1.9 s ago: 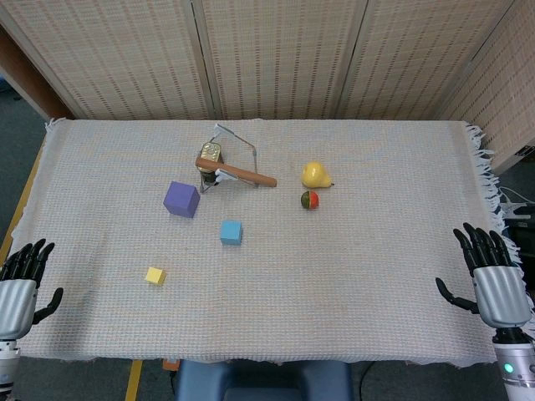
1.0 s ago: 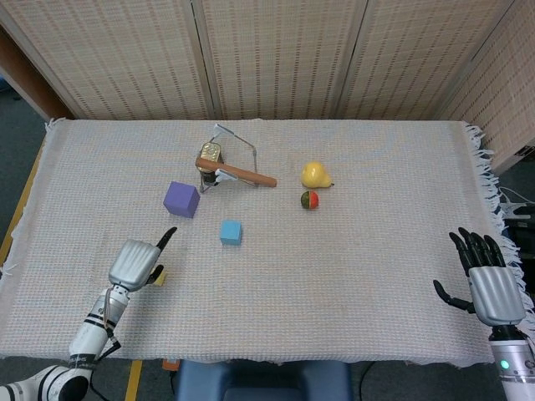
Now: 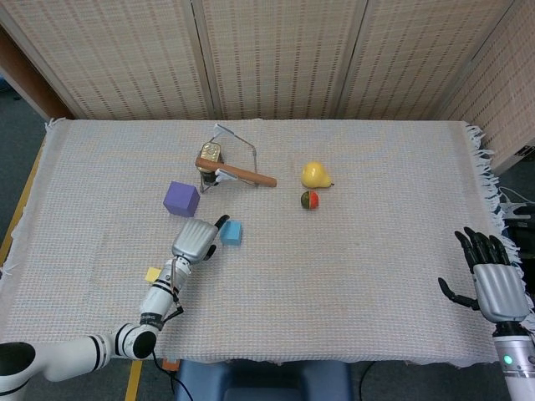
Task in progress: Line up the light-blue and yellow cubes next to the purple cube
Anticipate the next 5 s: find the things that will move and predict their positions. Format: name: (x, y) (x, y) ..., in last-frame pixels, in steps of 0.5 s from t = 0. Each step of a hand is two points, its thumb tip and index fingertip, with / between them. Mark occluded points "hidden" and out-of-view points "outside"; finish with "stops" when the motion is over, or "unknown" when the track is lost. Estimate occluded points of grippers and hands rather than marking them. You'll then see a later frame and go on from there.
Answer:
light-blue cube: (232, 233) (232, 233) (230, 231) (187, 227) (172, 222) stops
left robot hand: (214, 246)/(227, 216) (219, 241)/(230, 216) (220, 239)/(228, 216) (176, 235)/(183, 213) (161, 231)/(167, 209) (161, 231)/(167, 209) (161, 231)/(168, 207) (160, 232)/(167, 209) (159, 244)/(164, 231) (157, 247)/(166, 232) (154, 244)/(164, 227)

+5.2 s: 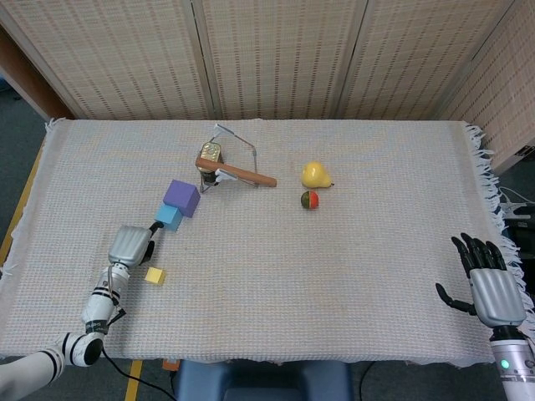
yellow cube: (155, 276) (155, 276) (155, 276) (155, 276) (155, 276) (155, 276) (155, 276) (157, 276) (160, 255) (165, 238) (166, 233)
left robot hand: (152, 242)/(162, 225) (151, 240)/(160, 223) (156, 240)/(165, 224) (160, 241)/(168, 226) (162, 243)/(172, 228) (154, 264)/(162, 242) (146, 283)/(156, 255) (149, 282)/(155, 263) (152, 260)/(157, 245) (158, 243)/(162, 227) (159, 238)/(163, 222)

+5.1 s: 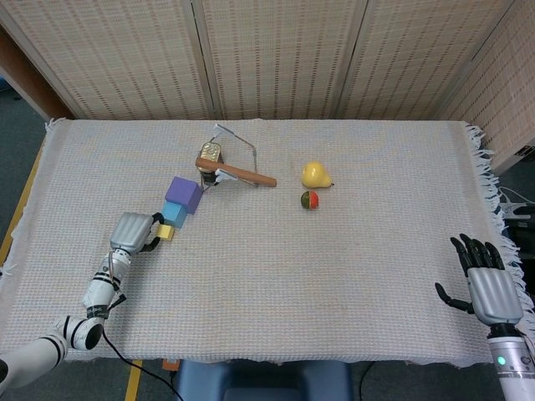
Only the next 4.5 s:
left robot hand: (159, 237)/(163, 221) (159, 238)/(164, 222) (158, 241)/(164, 223) (156, 249)/(162, 231) (154, 258)/(162, 244) (150, 256)/(160, 240) (151, 253)/(162, 237) (153, 251)/(164, 237) (153, 254)/(163, 239) (134, 267)/(142, 248)

